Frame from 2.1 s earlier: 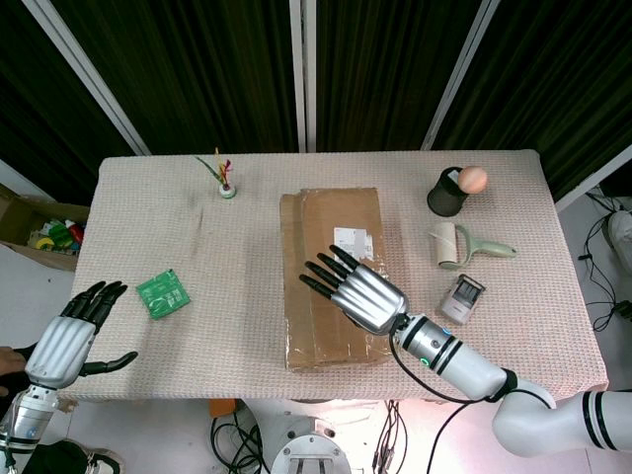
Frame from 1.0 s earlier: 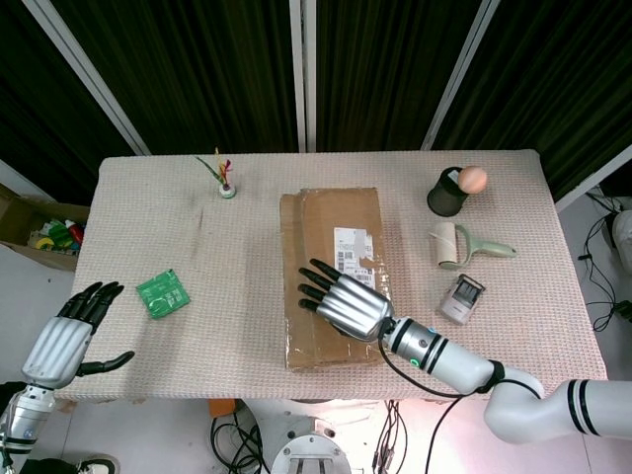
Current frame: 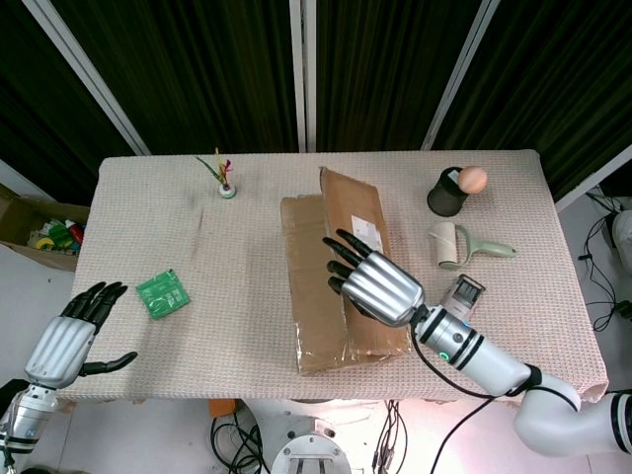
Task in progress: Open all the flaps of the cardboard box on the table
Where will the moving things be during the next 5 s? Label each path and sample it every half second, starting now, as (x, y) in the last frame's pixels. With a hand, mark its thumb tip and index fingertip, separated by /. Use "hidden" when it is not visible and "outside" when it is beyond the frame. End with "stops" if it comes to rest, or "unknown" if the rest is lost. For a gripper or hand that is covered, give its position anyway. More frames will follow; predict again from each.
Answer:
left robot hand: (137, 354)/(127, 286) (146, 354)/(138, 287) (159, 357)/(153, 289) (170, 356)/(165, 287) (213, 347)/(217, 278) (307, 330)/(329, 266) (366, 315)/(385, 260) (375, 314)/(387, 268) (372, 312)/(377, 270) (365, 311)/(364, 267) (325, 297)/(314, 257)
right robot hand: (351, 305)/(330, 283) (386, 293)/(369, 282) (439, 275)/(418, 275) (491, 263)/(460, 256) (525, 273)/(492, 236) (566, 306)/(553, 255) (588, 318)/(581, 264) (587, 314)/(580, 260) (587, 314)/(580, 260) (578, 315)/(571, 260) (563, 315)/(554, 261)

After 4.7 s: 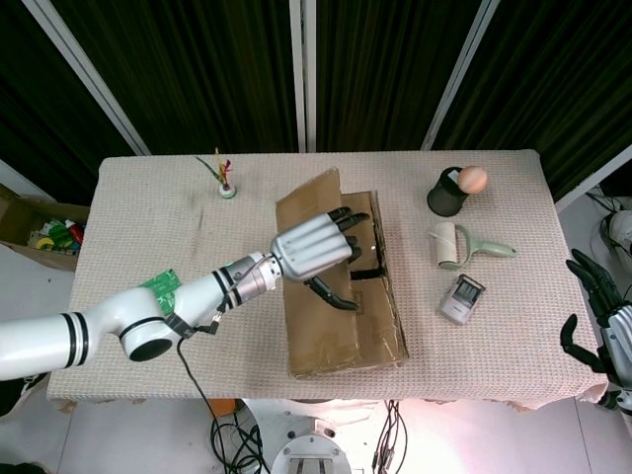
brown cardboard box: (338, 281) (332, 282) (331, 284) (332, 285) (332, 285) (332, 285) (334, 290) (336, 296) (337, 297) (337, 297) (341, 311)
left robot hand: (357, 307)/(354, 259) (304, 291)/(288, 256) (269, 283)/(257, 251) (256, 284)/(251, 253) (306, 304)/(303, 280) (322, 303)/(317, 280) (328, 308)/(323, 286) (333, 317)/(326, 296) (338, 349)/(330, 326) (342, 382)/(333, 366) (344, 397)/(334, 381)
right robot hand: (574, 315)/(567, 261) (556, 314)/(545, 262) (543, 312)/(530, 261) (535, 310)/(522, 259) (547, 308)/(535, 257) (558, 307)/(548, 256) (561, 305)/(551, 254) (560, 304)/(551, 253) (557, 303)/(547, 253) stops

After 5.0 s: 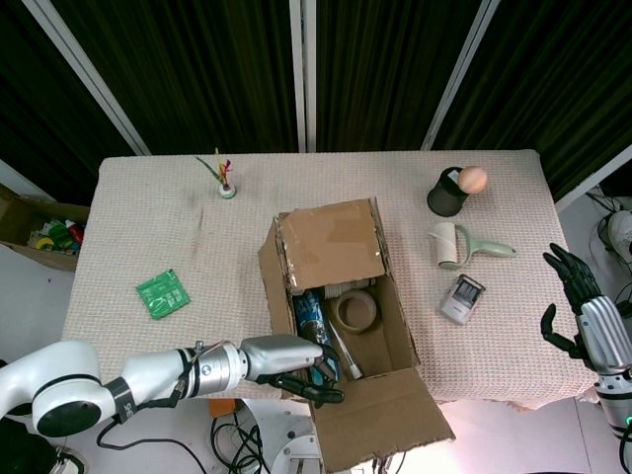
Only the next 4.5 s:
brown cardboard box: (341, 311) (338, 300) stops
left robot hand: (344, 397)/(334, 381) (336, 355)/(342, 331) (339, 319)/(360, 284) (342, 288)/(373, 246) (344, 281)/(369, 241) (346, 270)/(371, 232) (345, 242)/(368, 201) (327, 191)/(337, 140) (289, 185)/(288, 113) (231, 249)/(217, 175)
right robot hand: (553, 304)/(543, 254) (556, 304)/(546, 254) (561, 303)/(552, 252) (566, 301)/(559, 250) (572, 300)/(565, 249) (572, 300)/(566, 249) (574, 299)/(567, 248) (577, 299)/(571, 248) (582, 302)/(575, 251) (588, 311)/(579, 262)

